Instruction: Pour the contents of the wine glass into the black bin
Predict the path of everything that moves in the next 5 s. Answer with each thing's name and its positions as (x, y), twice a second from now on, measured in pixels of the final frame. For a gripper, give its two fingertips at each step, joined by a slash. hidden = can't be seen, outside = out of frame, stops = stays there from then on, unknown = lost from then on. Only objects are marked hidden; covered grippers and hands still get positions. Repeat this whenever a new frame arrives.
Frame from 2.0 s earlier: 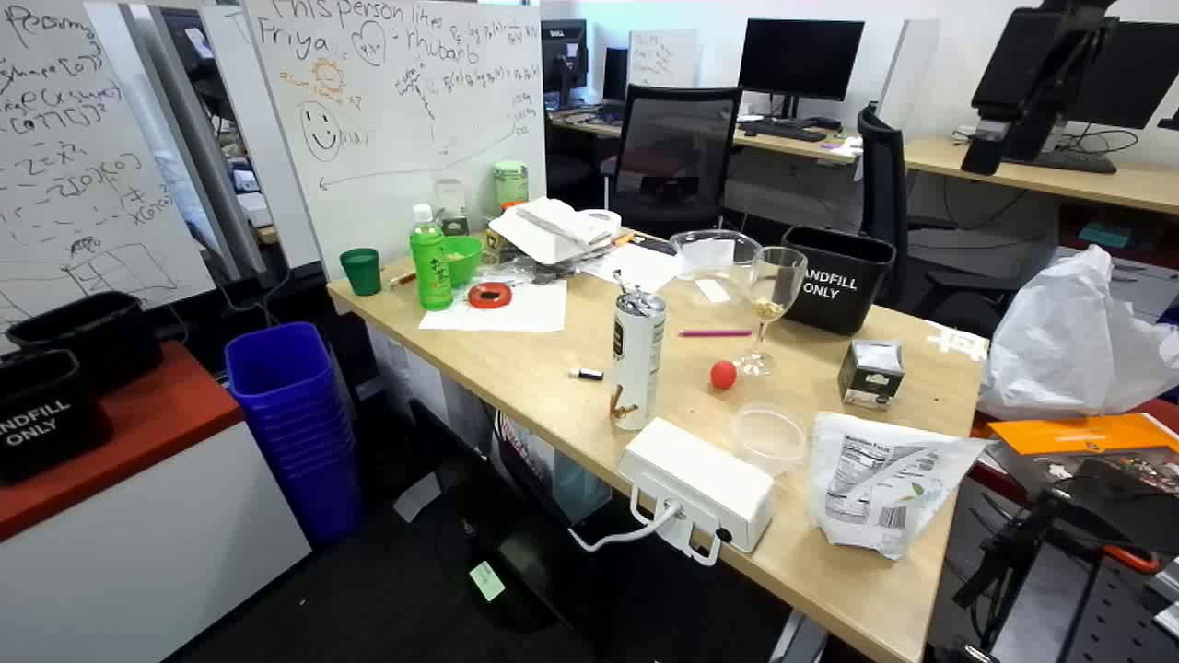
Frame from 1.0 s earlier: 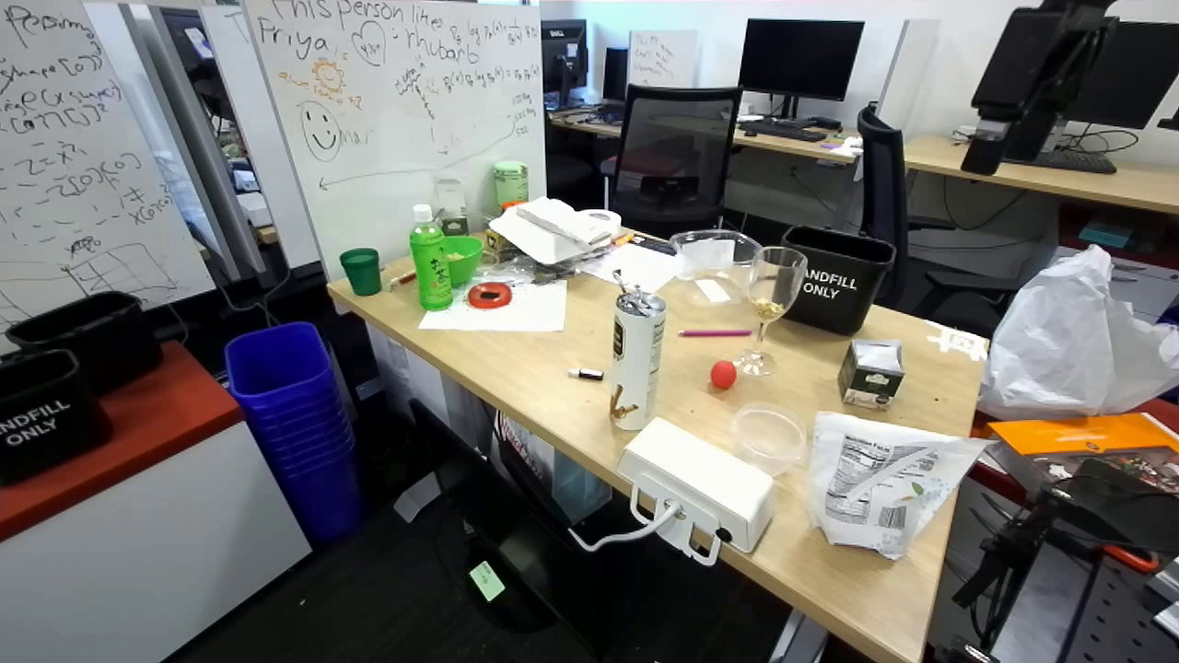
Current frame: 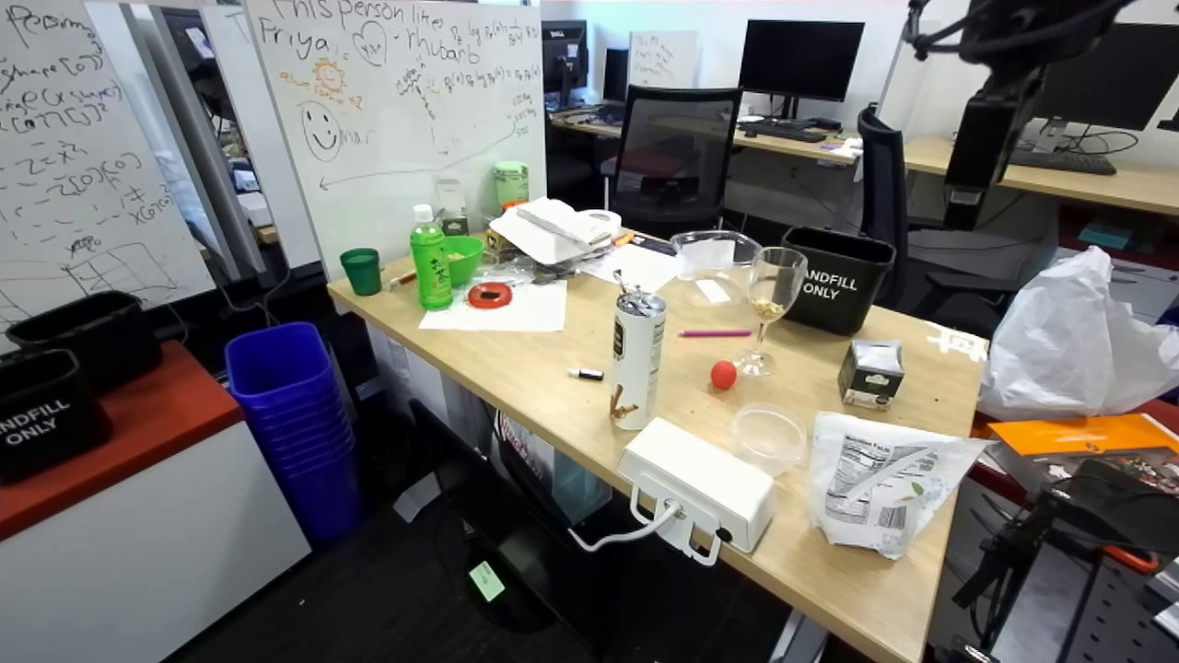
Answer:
gripper: (985, 180)/(959, 224) (913, 201)/(900, 268) (913, 198)/(899, 265) (900, 193)/(889, 263) (834, 186)/(848, 259) (785, 222)/(815, 284) (777, 228)/(808, 289) (775, 229)/(807, 290) (738, 293)/(780, 340) (729, 304)/(769, 348) (729, 305)/(770, 348)

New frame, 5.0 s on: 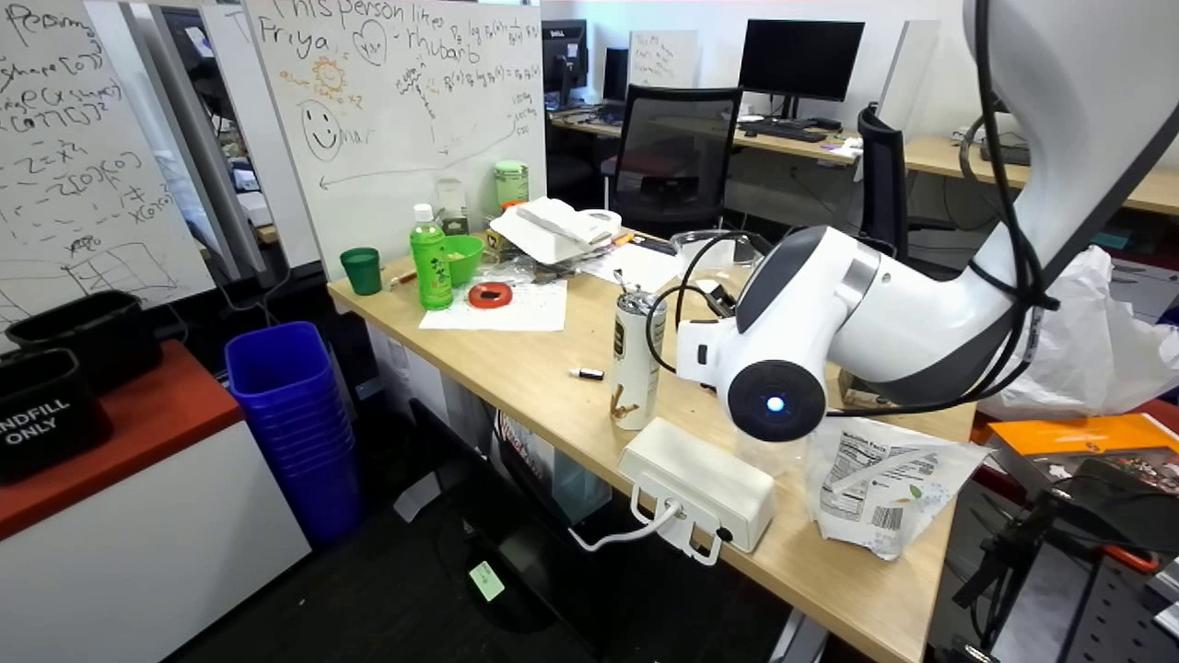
tall white can: (636, 361) (636, 361) (636, 361) (636, 361) (636, 357) (636, 353) (636, 348) (629, 343) (588, 341) stops
white snack bag: (884, 484) (884, 481) (884, 477) (884, 474) (882, 473) (880, 475) (879, 477) (875, 479) (868, 483) (856, 483) (850, 482)
small clear plastic cup: (768, 442) (770, 442) (770, 440) (770, 440) (763, 436) (761, 425) (759, 416) (756, 411) (750, 411) stops
gripper: (729, 305)/(770, 348) (738, 298)/(779, 341) (742, 282)/(788, 319) (738, 299)/(791, 322) (740, 323)/(794, 342) (749, 325)/(801, 346) (753, 320)/(802, 343) (754, 317)/(801, 343) (747, 319)/(793, 345) (743, 318)/(788, 344) (756, 324)/(780, 339)

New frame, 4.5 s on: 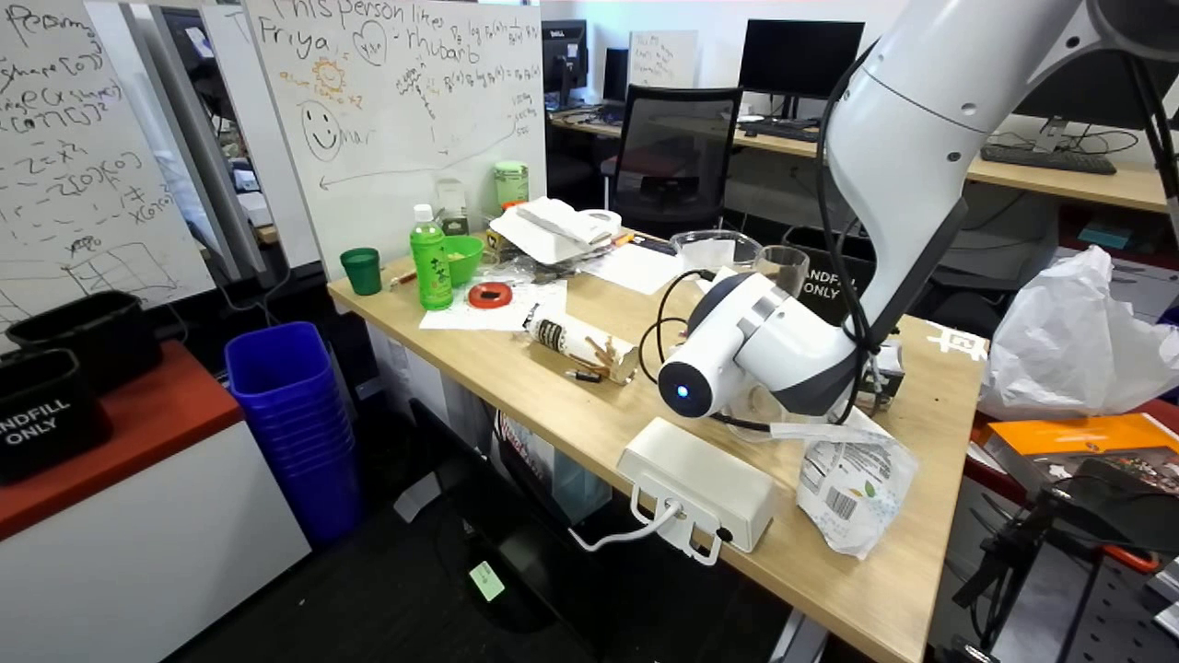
wine glass: (770, 304) (779, 302) (788, 300) (792, 289) (787, 280) (768, 276) (750, 273) (752, 260) (752, 256) (751, 246) (752, 219)
gripper: (744, 318)/(788, 344) (758, 325)/(779, 339) (770, 327)/(776, 331) (770, 324)/(776, 329) (765, 305)/(770, 310) (752, 292)/(757, 298) (736, 277)/(741, 282) (723, 268)/(728, 274) (722, 269)/(727, 275) (719, 265)/(723, 271) (722, 224)/(725, 230)

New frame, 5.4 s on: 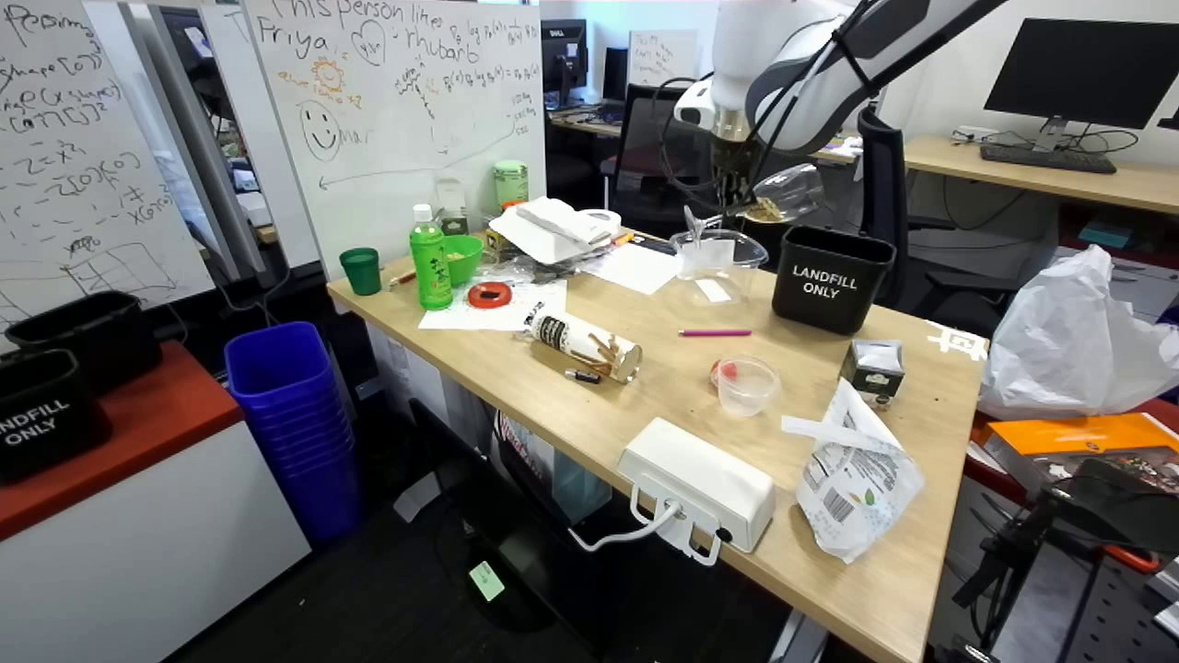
gripper: (727, 213)/(729, 218) (724, 213)/(727, 218) (724, 213)/(726, 218) (724, 213)/(726, 218) (727, 212)/(730, 217) (737, 202)/(738, 207) (747, 204)/(748, 209) (750, 200)/(750, 204) stops

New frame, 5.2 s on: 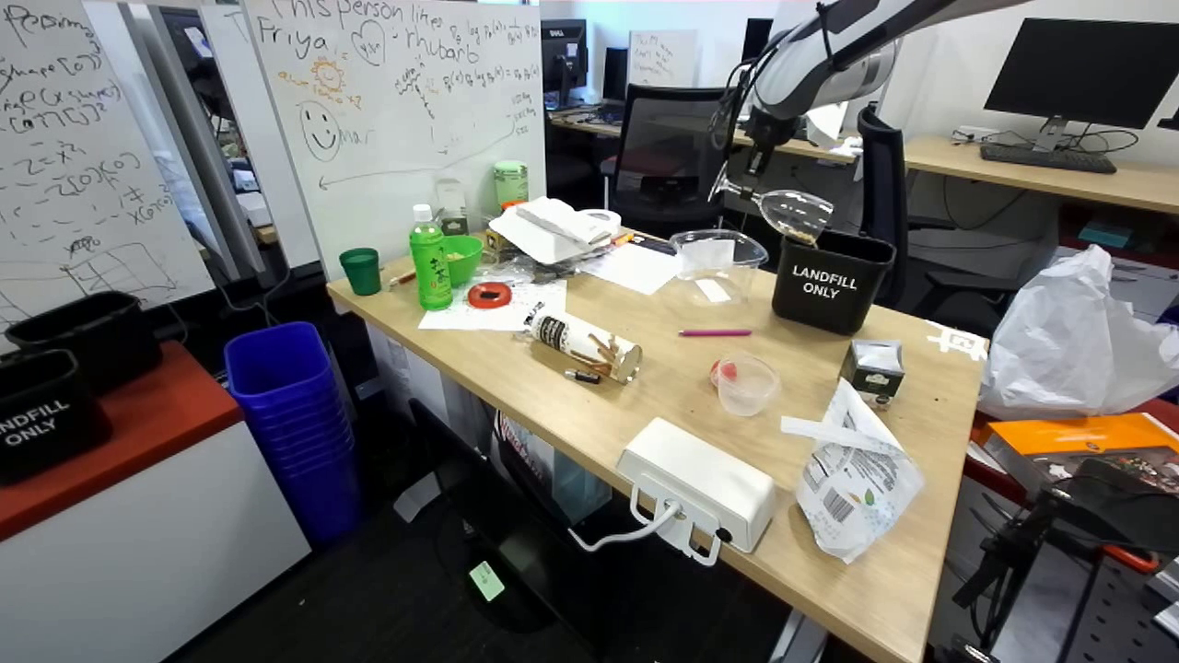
wine glass: (777, 204) (779, 200) (776, 193) (792, 177) (788, 184) (776, 204) (766, 219) (766, 219) (764, 214) (763, 200) (766, 188)
gripper: (750, 191)/(748, 195) (754, 186)/(752, 189) (752, 178)/(749, 182) (766, 159)/(764, 163) (751, 171)/(750, 178) (738, 188)/(737, 196) (737, 208)/(736, 216) (737, 208)/(736, 216) (740, 199)/(739, 207) (731, 189)/(733, 196) (727, 214)/(732, 221)

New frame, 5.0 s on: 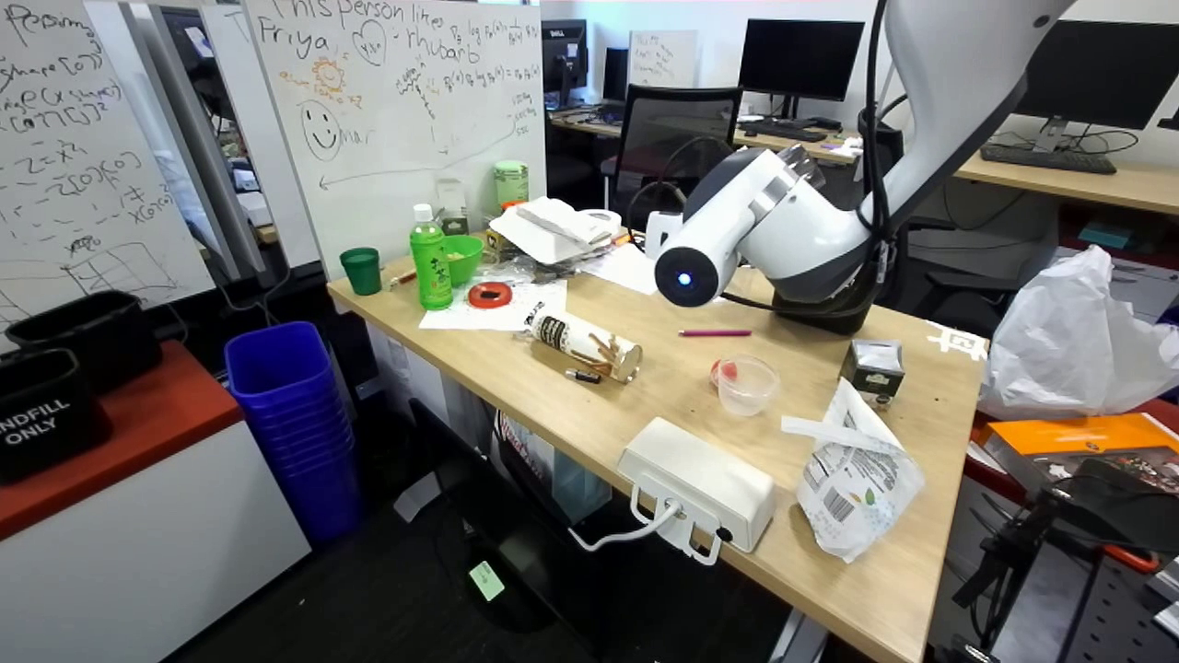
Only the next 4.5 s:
wine glass: (766, 188) (763, 185) (756, 189) (733, 215) (720, 225) (714, 232) (717, 253) (721, 268) (728, 276) (741, 285)
small clear plastic cup: (746, 387) (746, 387) (746, 387) (746, 387) (753, 386) (761, 385) (771, 386) (790, 396) (794, 403) (794, 407)
gripper: (727, 214)/(732, 221) (721, 212)/(726, 218) (720, 214)/(725, 219) (711, 246)/(718, 249) (706, 248)/(713, 249) (707, 262)/(715, 262) (714, 280)/(722, 280) (718, 295)/(725, 295) (728, 303)/(735, 303) (738, 315)/(746, 315)

